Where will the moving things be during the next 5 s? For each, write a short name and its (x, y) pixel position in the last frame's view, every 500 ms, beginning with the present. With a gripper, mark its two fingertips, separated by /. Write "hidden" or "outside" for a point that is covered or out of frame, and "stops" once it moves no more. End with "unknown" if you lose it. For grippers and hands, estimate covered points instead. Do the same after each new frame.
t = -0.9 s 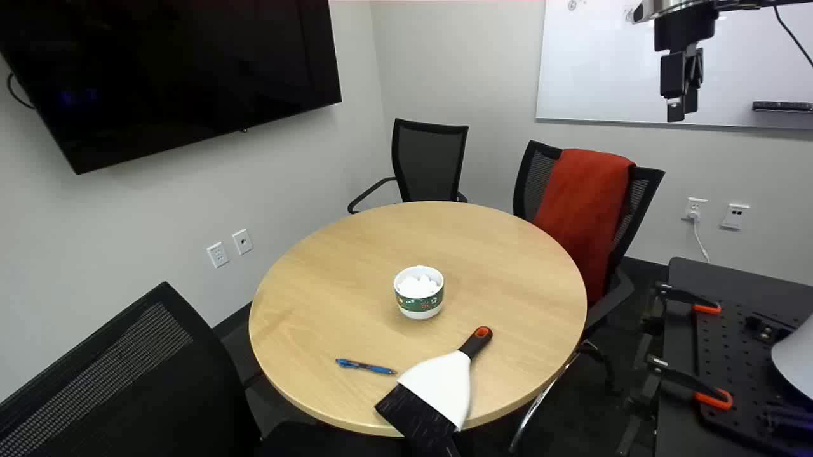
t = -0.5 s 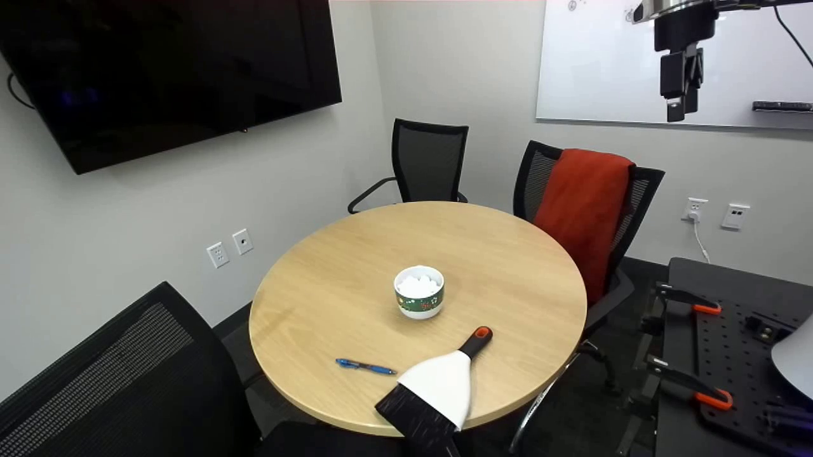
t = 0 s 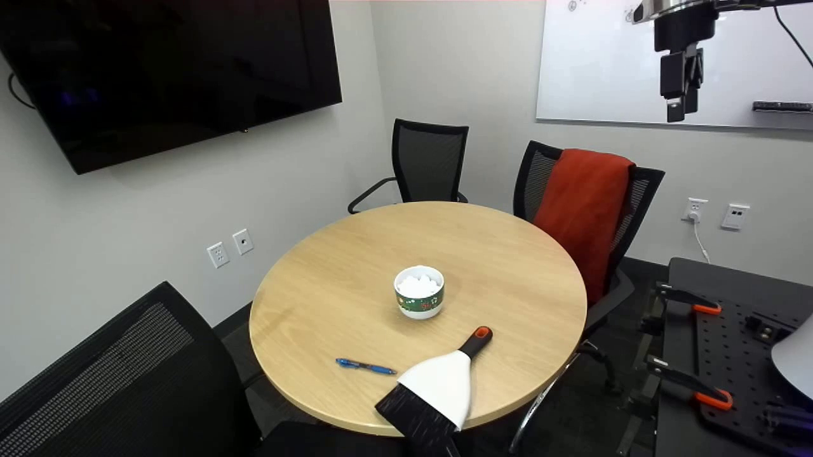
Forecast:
gripper: (686, 113)/(675, 121) (675, 109)/(662, 116) (649, 76)/(627, 83) (662, 83)/(637, 93) (652, 88)/(627, 99) (622, 117)/(601, 129) (631, 136)/(607, 147) (628, 149)/(606, 162) (627, 154)/(605, 168) (622, 160)/(613, 167) (619, 160)/(617, 162)

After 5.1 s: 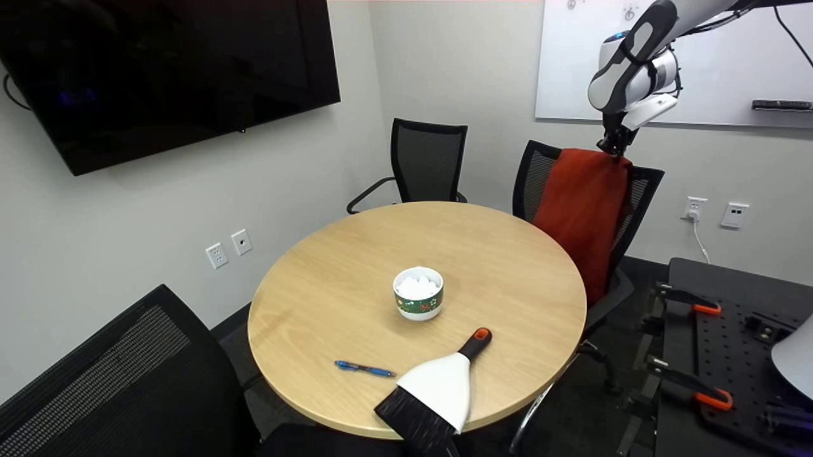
red cloth: (582, 212) (585, 198) (587, 186) (589, 175) (568, 154) (506, 124) (489, 143) (497, 177) (500, 194) (495, 210) (493, 218)
gripper: (619, 159)/(617, 161) (612, 127)/(610, 129) (599, 81)/(597, 82) (603, 71)/(601, 72) (568, 55)/(566, 56) (520, 3)/(518, 3) (505, 18)/(503, 17) (511, 77)/(510, 77) (508, 99)/(507, 100) (505, 134)/(504, 134) (512, 172)/(510, 173)

